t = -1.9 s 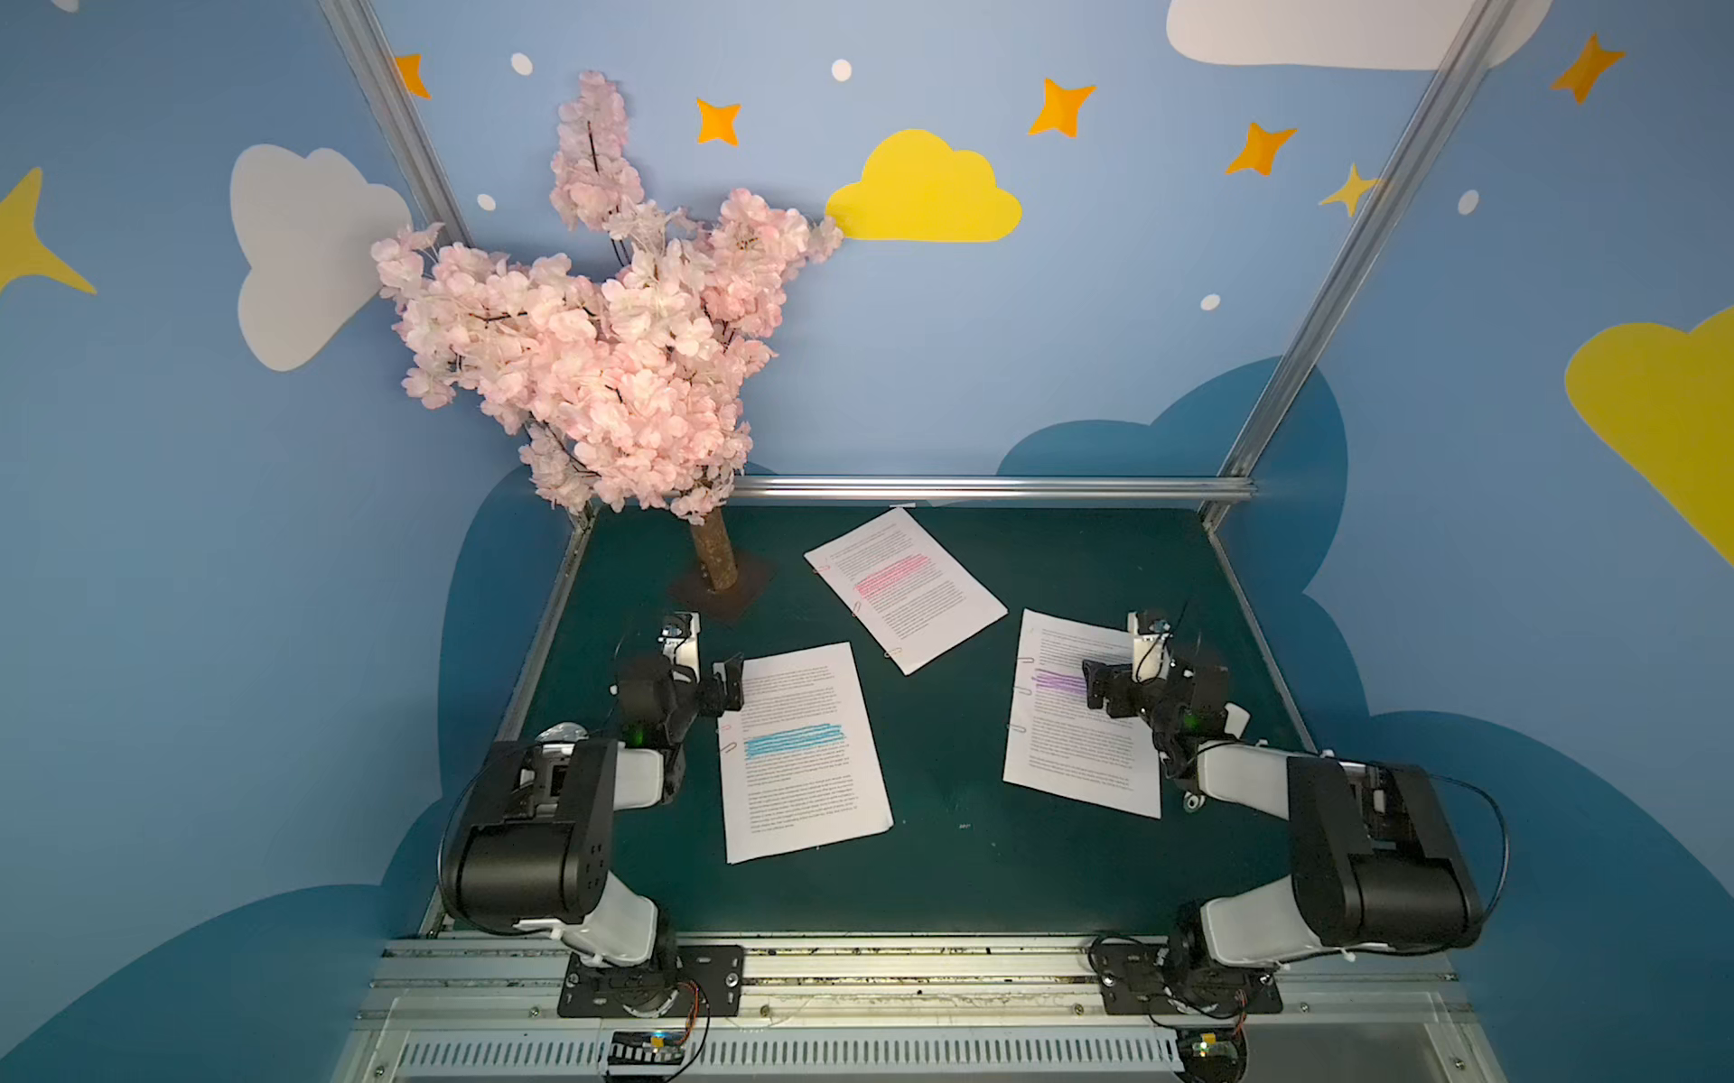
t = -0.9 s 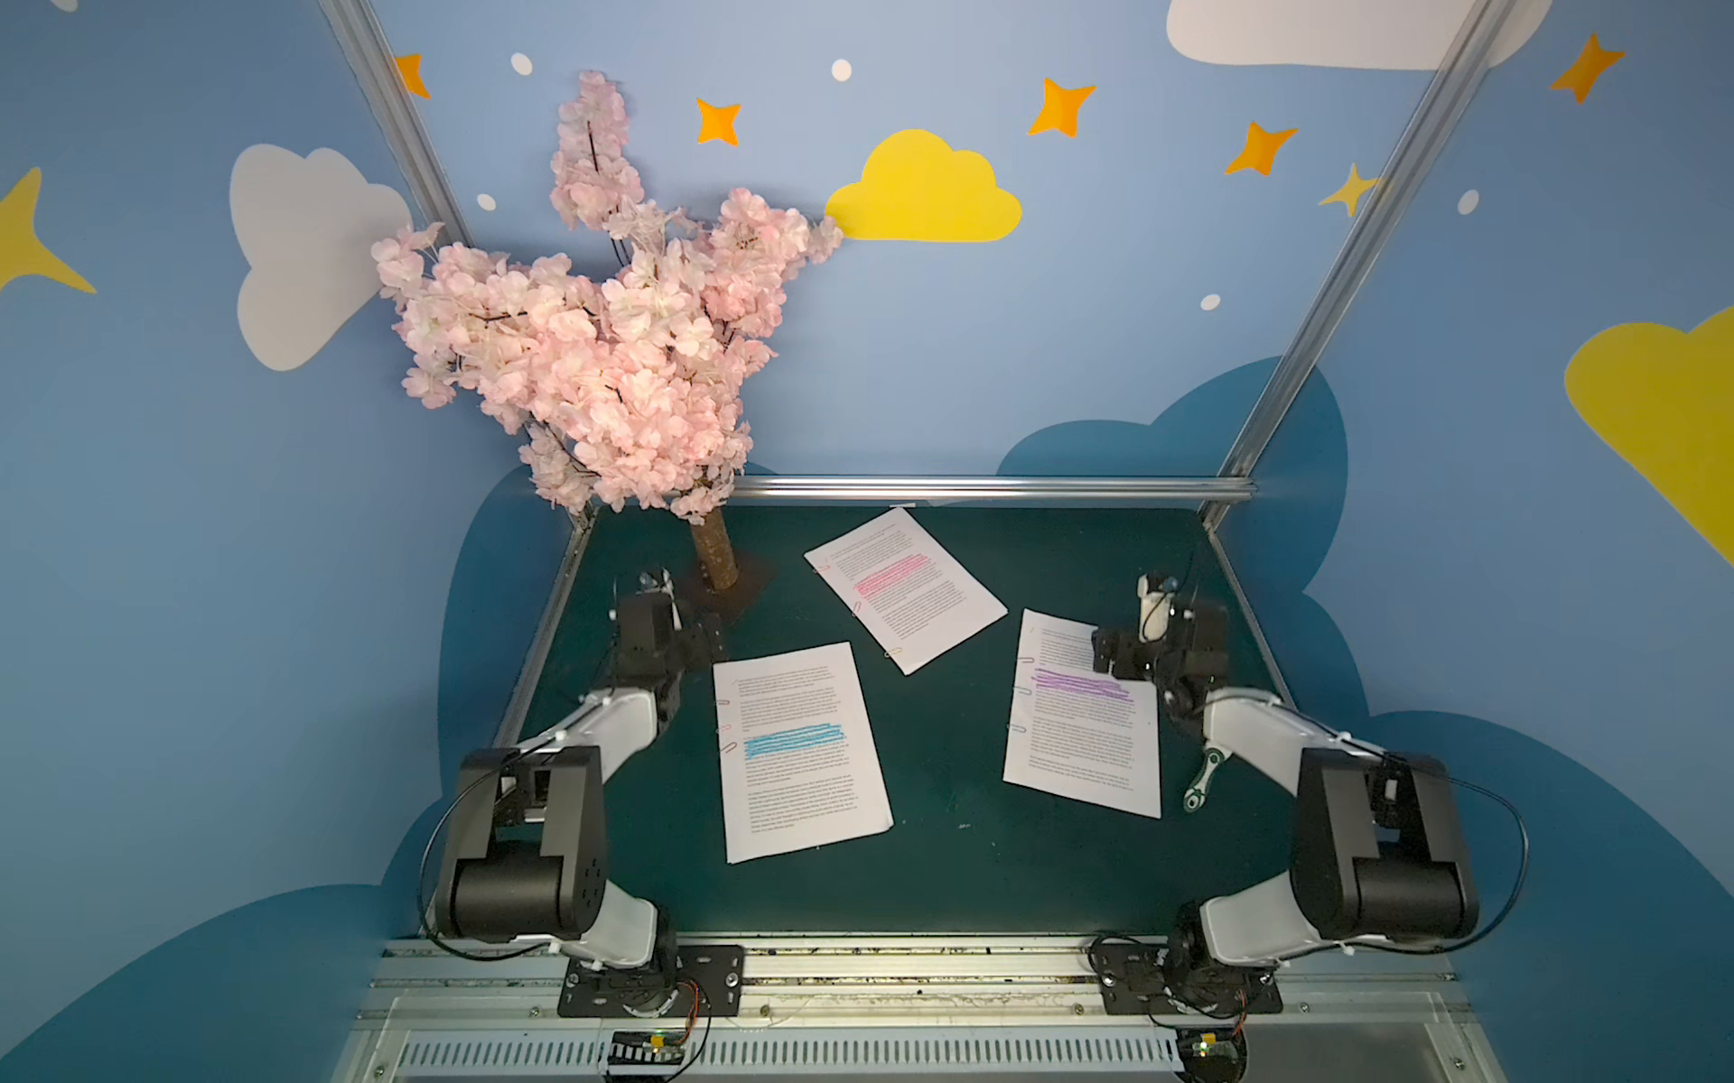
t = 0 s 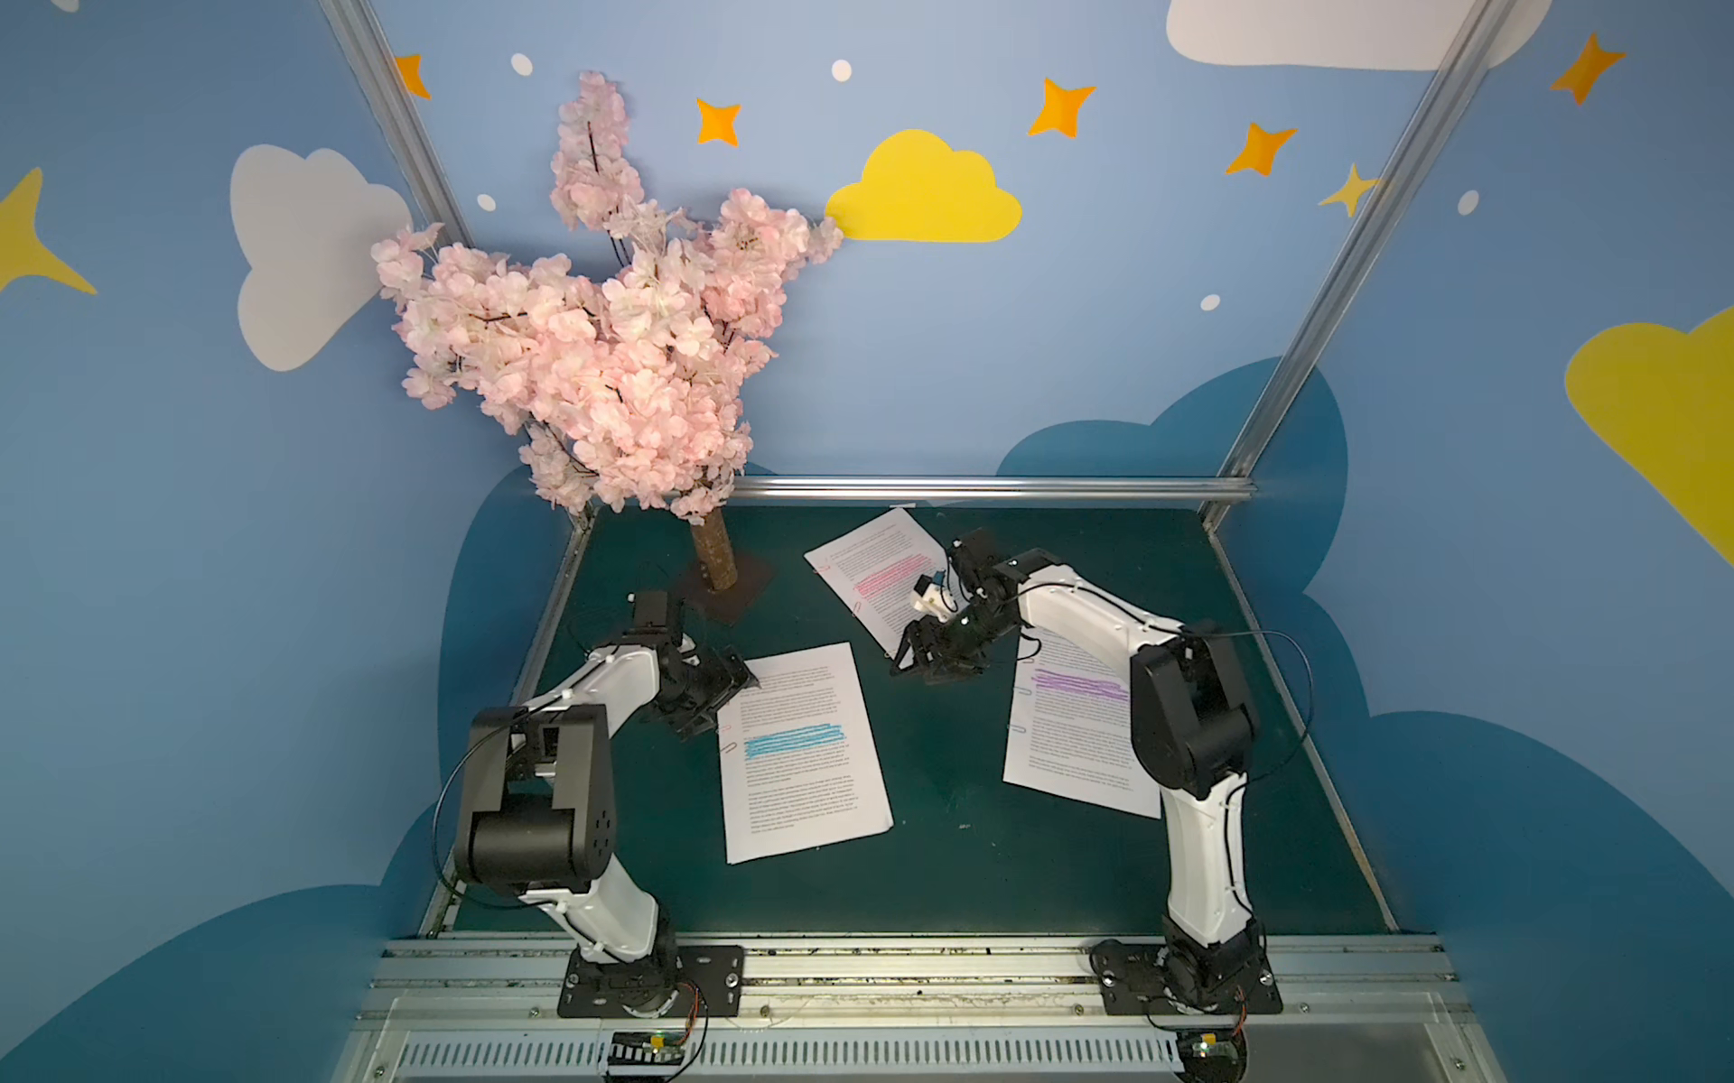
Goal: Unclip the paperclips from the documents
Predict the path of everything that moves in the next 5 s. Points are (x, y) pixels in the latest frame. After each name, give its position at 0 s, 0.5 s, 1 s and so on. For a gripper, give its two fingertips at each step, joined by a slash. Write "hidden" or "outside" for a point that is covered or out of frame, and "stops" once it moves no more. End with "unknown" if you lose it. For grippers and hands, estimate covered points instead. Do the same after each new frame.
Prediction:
document with blue highlighting: (799, 750) (817, 752) (830, 751) (830, 754) (831, 755) (833, 742) (846, 718) (855, 706) (863, 710) (868, 714) (875, 723)
pink paperclip: (721, 704) (739, 708) (760, 705) (755, 710) hidden hidden hidden hidden hidden hidden hidden
pale paperclip: (723, 728) (739, 731) (762, 727) (756, 734) (758, 733) (769, 711) hidden hidden hidden hidden hidden
left gripper: (756, 677)/(732, 701) (769, 679)/(741, 715) (785, 671)/(758, 711) (782, 690)/(761, 709) (766, 704)/(758, 714) (765, 688)/(765, 696) (806, 661)/(805, 669) (836, 657)/(833, 665) (851, 666)/(848, 671) stops
right gripper: (902, 642)/(894, 669) (873, 671)/(863, 700) (869, 677)/(858, 707) (870, 677)/(859, 707) (870, 677)/(857, 705) (896, 664)/(884, 692) (922, 638)/(911, 664) (924, 599)/(915, 643) (916, 595)/(913, 631) (904, 629)/(902, 634) (900, 644)/(900, 650)

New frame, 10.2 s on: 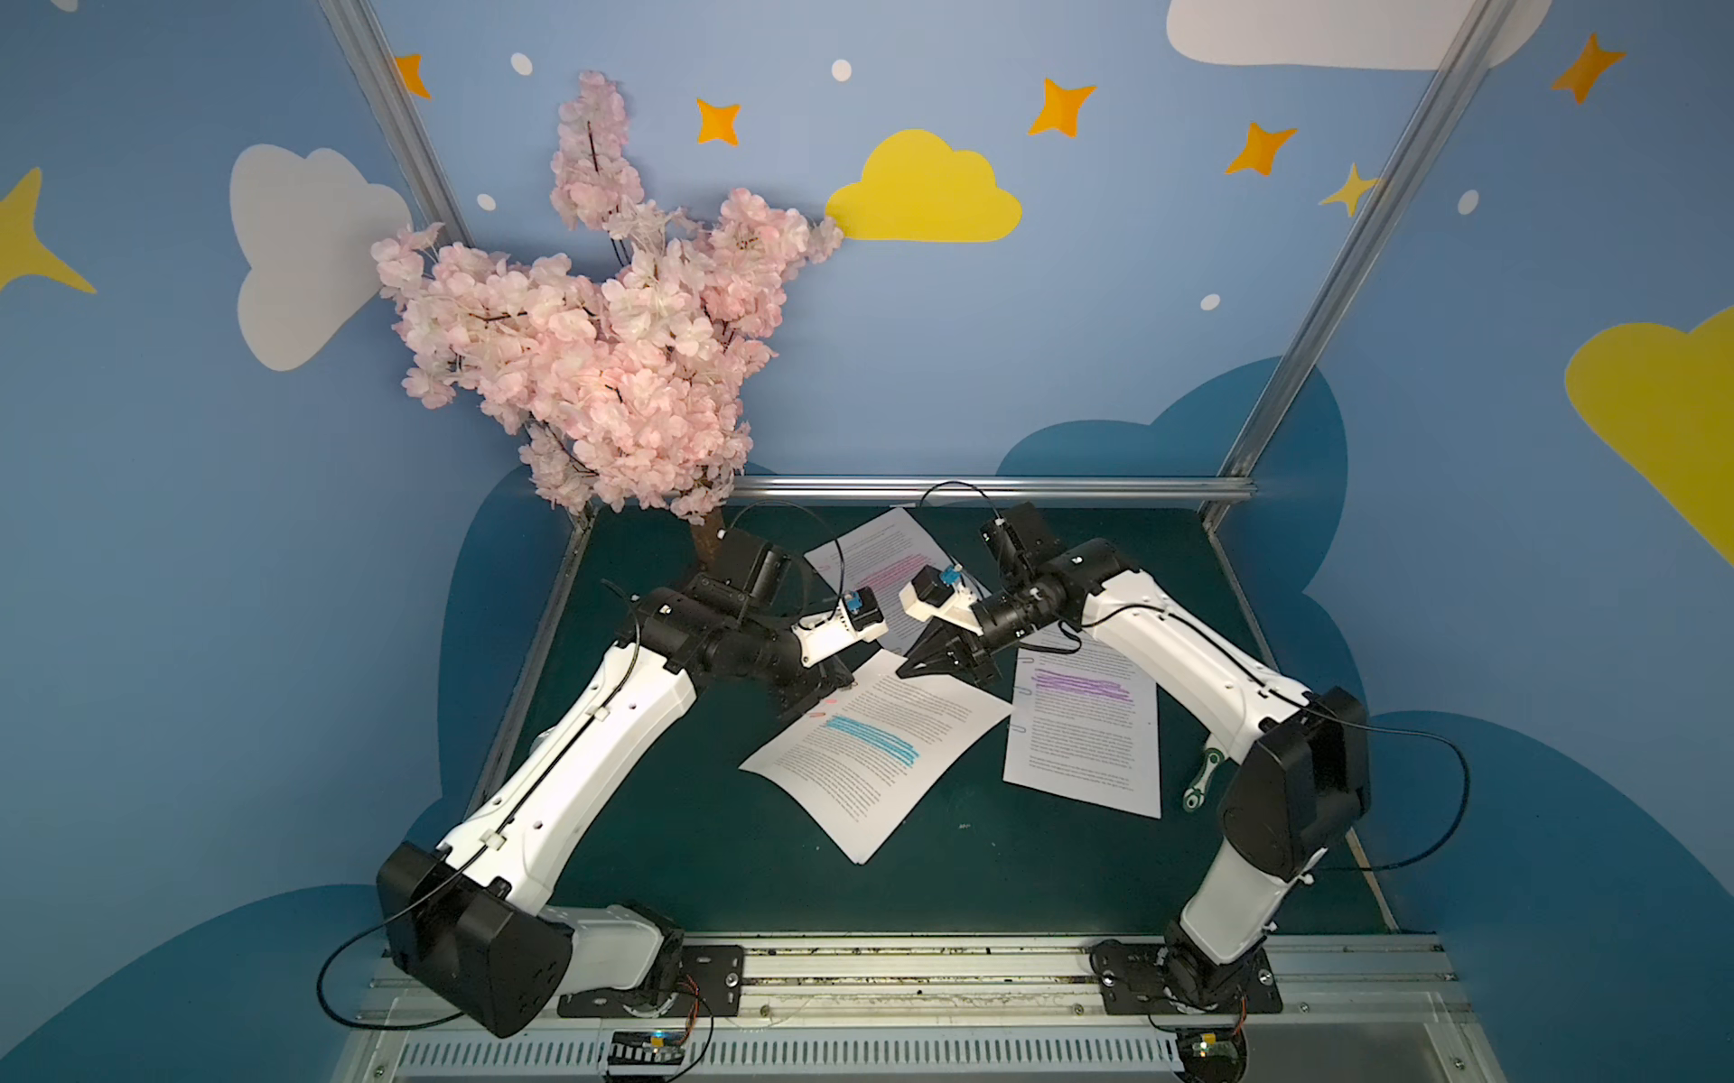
document with blue highlighting: (875, 747) (880, 748) (886, 750) (885, 750) (874, 745) (882, 715) (859, 644) (869, 611) (875, 578) (878, 559) (883, 561)
pink paperclip: (848, 685) (854, 682) (862, 678) (858, 682) (846, 675) (849, 652) (818, 609) (810, 577) (803, 544) (802, 520) (806, 520)
pale paperclip: (832, 701) (838, 698) (845, 694) (843, 697) (833, 697) (835, 674) (807, 631) (802, 602) (798, 570) (800, 545) (804, 546)
left gripper: (853, 680)/(848, 688) (851, 677)/(845, 687) (850, 677)/(841, 688) (863, 686)/(850, 697) (879, 664)/(868, 675) (881, 641)/(873, 649) (851, 593)/(845, 601) (837, 556)/(832, 564) (825, 529)/(819, 537) (815, 520)/(811, 527) (808, 520)/(805, 526)
right gripper: (897, 671)/(897, 677) (900, 668)/(900, 673) (905, 664)/(905, 669) (905, 665)/(905, 670) (896, 652)/(901, 665) (911, 612)/(921, 659) (959, 569)/(951, 628) (952, 560)/(949, 586) (947, 544)/(947, 550) stops

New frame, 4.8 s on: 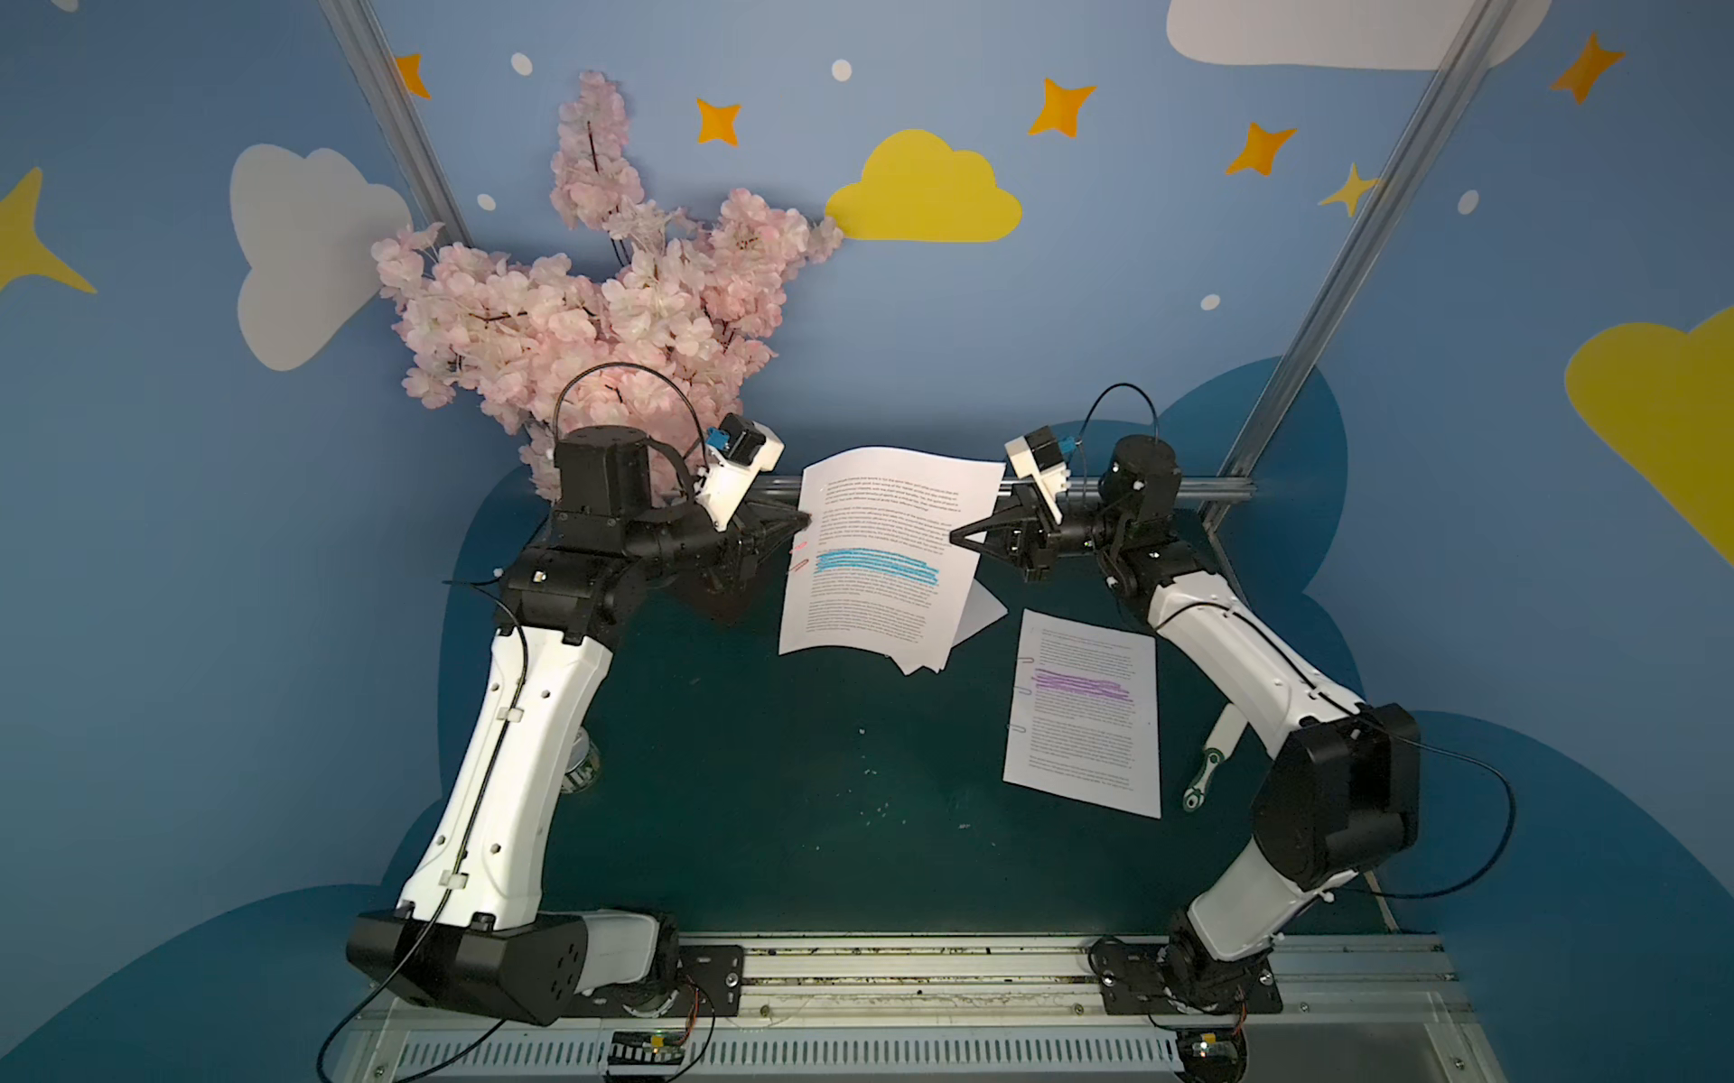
document with blue highlighting: (883, 558) (883, 566) (891, 572) (896, 581) (898, 593) (891, 604) (876, 615) stops
pink paperclip: (807, 517) (805, 525) (809, 527) (817, 528) (830, 528) (816, 538) (782, 570) stops
pale paperclip: (805, 541) (802, 552) (806, 554) (815, 555) (827, 555) (816, 565) (784, 597) stops
left gripper: (810, 517)/(807, 523) (805, 525)/(802, 531) (801, 523)/(800, 531) (811, 523)/(809, 532) (830, 525)/(825, 535) (841, 541)/(838, 550) (830, 556)/(827, 564) (820, 566)/(817, 575) (809, 567)/(808, 573) stops
right gripper: (948, 533)/(948, 539) (948, 541)/(948, 547) (960, 541)/(960, 547) (959, 551)/(959, 557) (949, 567)/(949, 573) (946, 582)/(946, 588) stops

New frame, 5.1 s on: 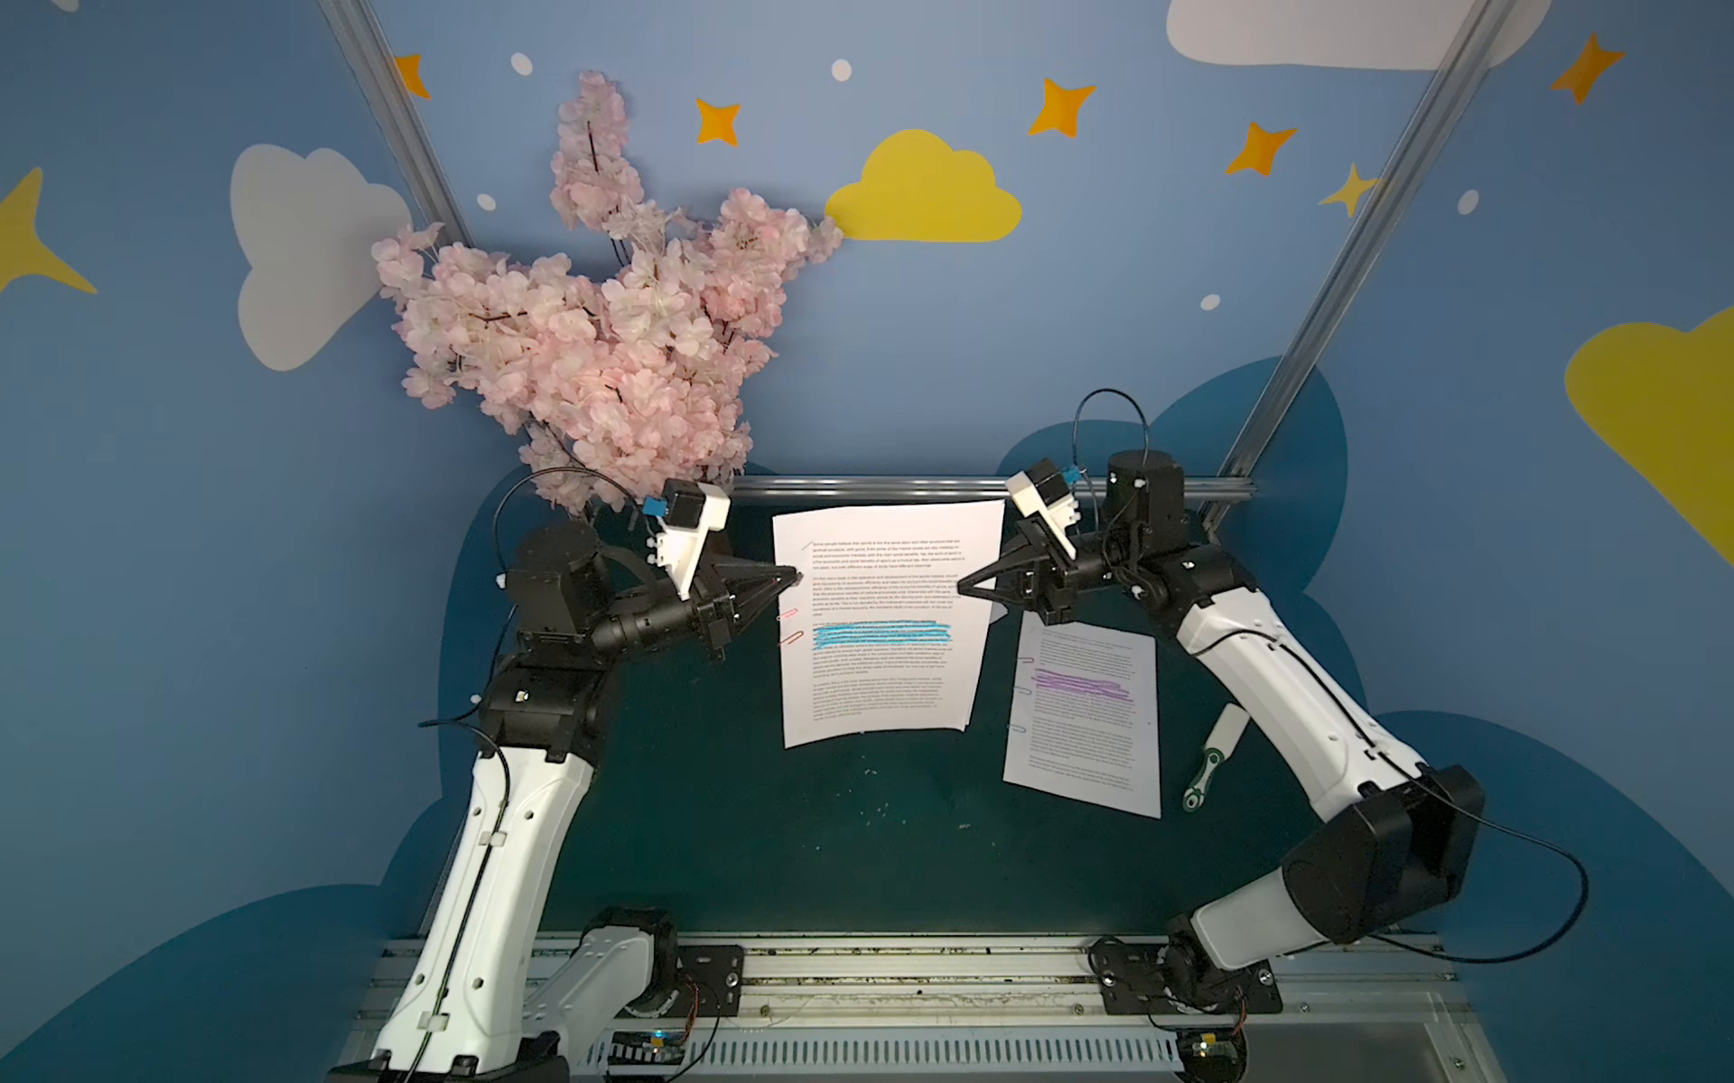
document with blue highlighting: (883, 620) (883, 625) (940, 585) (918, 613) (896, 641) (889, 644) (886, 641) (891, 632) (912, 603) stops
pink paperclip: (788, 579) (788, 582) (775, 566) (756, 634) (738, 701) (734, 717) stops
pale paperclip: (788, 609) (788, 615) (872, 525) (850, 562) (828, 599) (822, 606) (823, 605) (833, 597) (849, 580) stops
left gripper: (799, 574)/(799, 579) (797, 577)/(797, 582) (778, 563)/(775, 569) (760, 627)/(755, 635) (743, 691)/(736, 701) (772, 629)/(765, 642) (811, 551)/(805, 565) (840, 537)/(833, 550) (864, 539)/(862, 547) stops
right gripper: (956, 582)/(956, 588) (956, 585)/(956, 590) (984, 574)/(984, 579) (950, 588)/(950, 593) (917, 601)/(917, 606) (905, 600)/(905, 605) (900, 593)/(900, 598) (906, 576)/(906, 582) (936, 551)/(936, 556) (954, 544)/(954, 549) (957, 541)/(957, 546)

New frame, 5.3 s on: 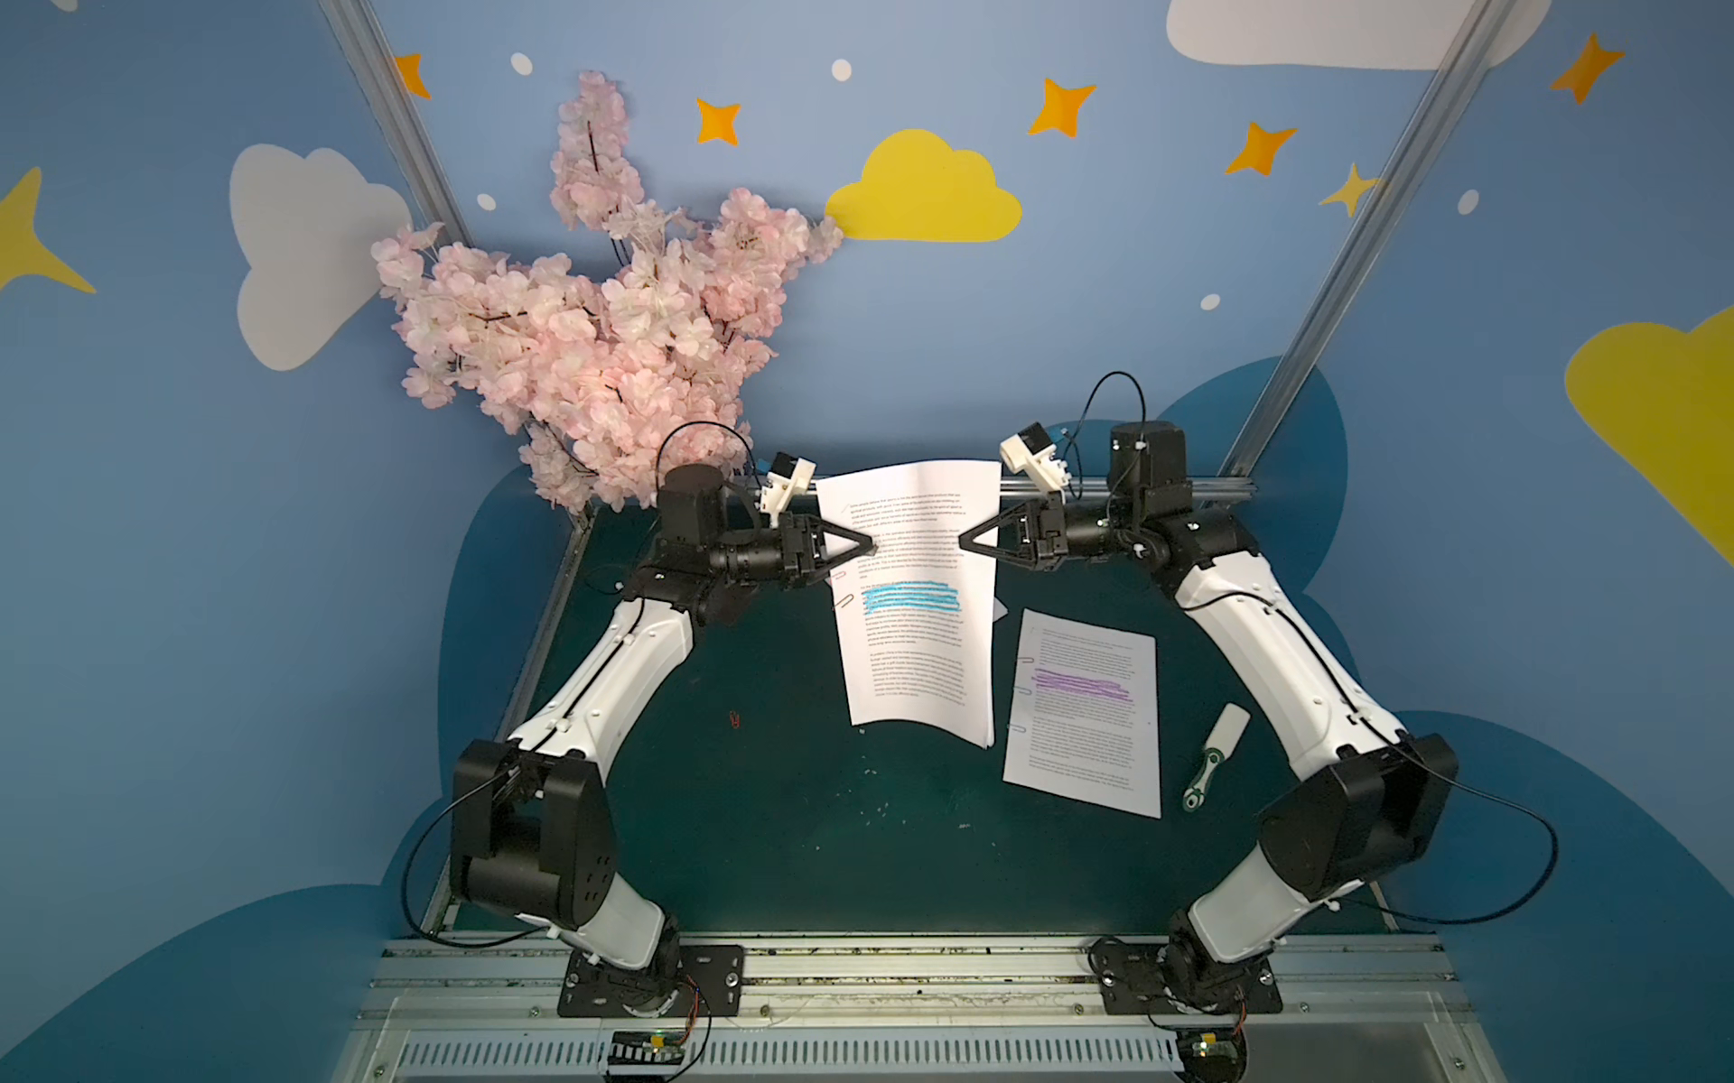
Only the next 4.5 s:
document with blue highlighting: (913, 596) (910, 585) (929, 579) (929, 577) (929, 575) (928, 574) (924, 578) (921, 587) (921, 594) (993, 583)
pale paperclip: (840, 571) (832, 552) (851, 539) (852, 538) (853, 537) (851, 534) (843, 535) (839, 543) (837, 548) (820, 550)
left gripper: (875, 541)/(872, 547) (872, 528)/(870, 536) (867, 525)/(864, 533) (866, 526)/(864, 534) (865, 527)/(864, 535) (861, 527)/(861, 535) (854, 530)/(854, 538) (850, 537)/(850, 545) (848, 542)/(848, 549) (826, 546)/(824, 552)
right gripper: (959, 539)/(959, 544) (967, 531)/(967, 536) (986, 528)/(986, 533) (985, 524)/(985, 529) (984, 520)/(984, 525) (984, 518)/(984, 524) (986, 523)/(986, 529) (986, 530)/(986, 536) (988, 537)/(988, 542) (1011, 530)/(1011, 536)

